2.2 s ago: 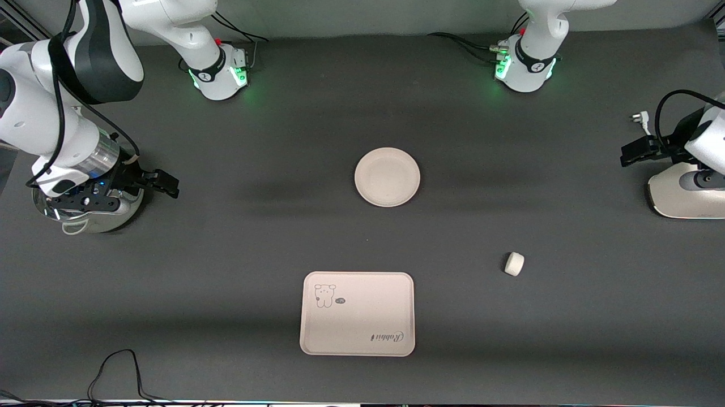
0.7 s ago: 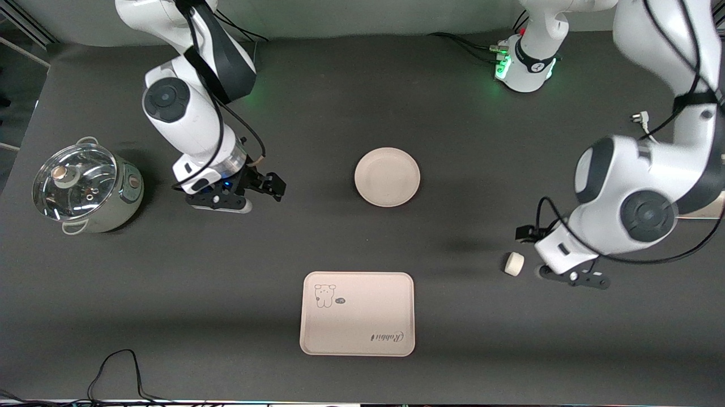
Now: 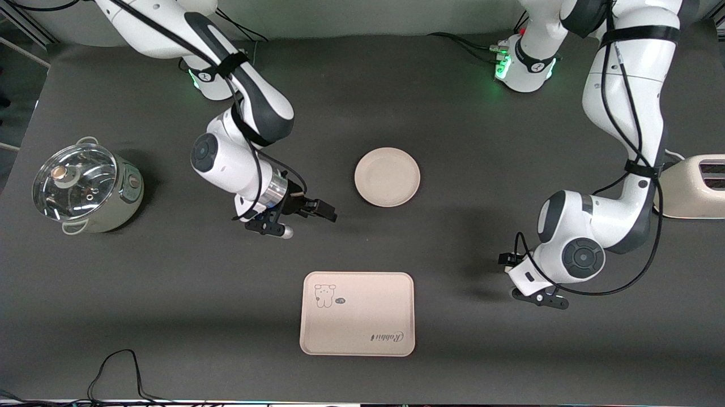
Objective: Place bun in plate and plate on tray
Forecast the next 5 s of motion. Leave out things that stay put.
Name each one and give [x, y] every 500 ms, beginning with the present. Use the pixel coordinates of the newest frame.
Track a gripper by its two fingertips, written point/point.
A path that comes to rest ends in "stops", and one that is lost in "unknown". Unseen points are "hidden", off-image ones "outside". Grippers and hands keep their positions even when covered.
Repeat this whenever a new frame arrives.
robot's left gripper: [507, 262]/[539, 268] [503, 259]/[534, 266] [509, 261]/[524, 264] [515, 260]/[529, 263] [527, 213]/[544, 215] [486, 153]/[504, 152] [407, 158]/[422, 156] [382, 168]/[395, 164] [380, 169]/[393, 166] [382, 172]/[411, 164] [469, 190]/[507, 182]
robot's right gripper: [307, 215]/[333, 219] [316, 211]/[334, 210] [317, 195]/[335, 194] [317, 191]/[335, 189] [318, 192]/[335, 191] [318, 193]/[335, 191] [317, 194]/[335, 192] [319, 192]/[337, 189] [321, 190]/[339, 188] [322, 192]/[340, 191] [336, 182]/[356, 180]

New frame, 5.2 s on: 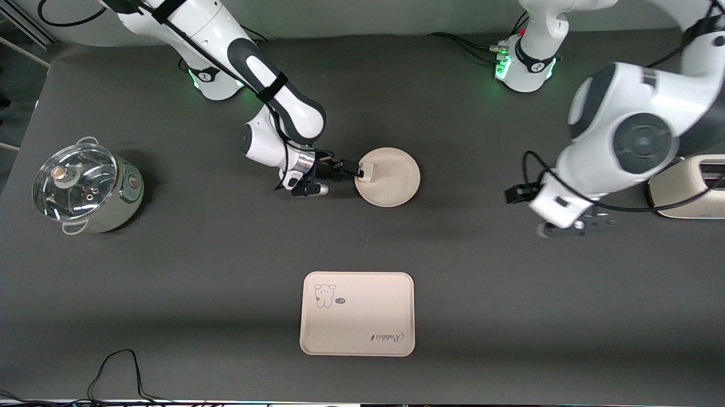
small white bun: [367, 172] [371, 171] [375, 171] [375, 175] [375, 182] [375, 184] [366, 195] [356, 210] [343, 236] [337, 275] [331, 299]
round beige plate: [387, 176] [388, 180] [388, 183] [390, 188] [391, 190] [392, 191] [384, 200] [376, 216] [364, 244] [358, 285] [350, 310]
robot's left gripper: [515, 199]/[556, 193] [596, 188]/[640, 183] [624, 175]/[671, 170] [623, 163]/[671, 159] [621, 163]/[669, 158] [618, 155]/[665, 150] [608, 153]/[655, 150] [601, 153]/[647, 151] stops
robot's right gripper: [341, 178]/[361, 175] [348, 183]/[362, 181] [356, 183]/[358, 183] [357, 184]/[358, 184] [359, 185]/[360, 185] [360, 187]/[361, 187] [352, 198]/[353, 198] [344, 212]/[344, 212] [323, 236]/[325, 236] [320, 280]/[321, 280] [314, 300]/[315, 301]

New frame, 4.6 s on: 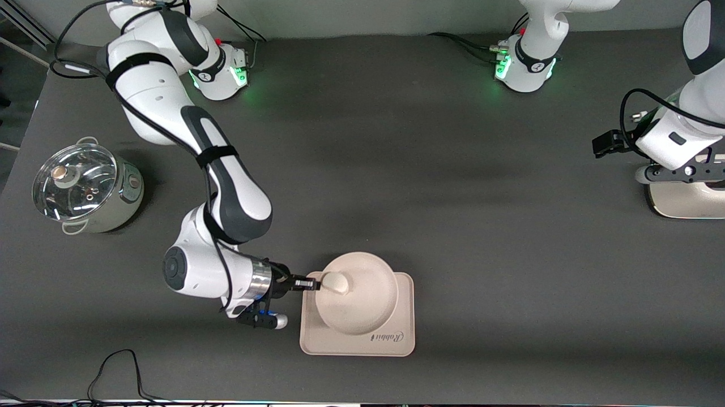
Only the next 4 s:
small white bun: [335, 283] [332, 299] stops
round beige plate: [357, 293] [351, 310] stops
robot's left gripper: [598, 154]/[645, 152] [597, 155]/[642, 153] [596, 156]/[642, 154] [596, 156]/[642, 154] [596, 156]/[641, 154] [596, 156]/[641, 154] [596, 156]/[642, 154] [599, 156]/[645, 154] [614, 154]/[660, 150]
robot's right gripper: [316, 287]/[317, 287] [316, 301]/[317, 301] [315, 301]/[320, 302] [296, 304]/[316, 305] [228, 286]/[261, 288] [126, 228]/[165, 232] [97, 181]/[137, 185] [115, 170]/[153, 172] [119, 170]/[158, 171]

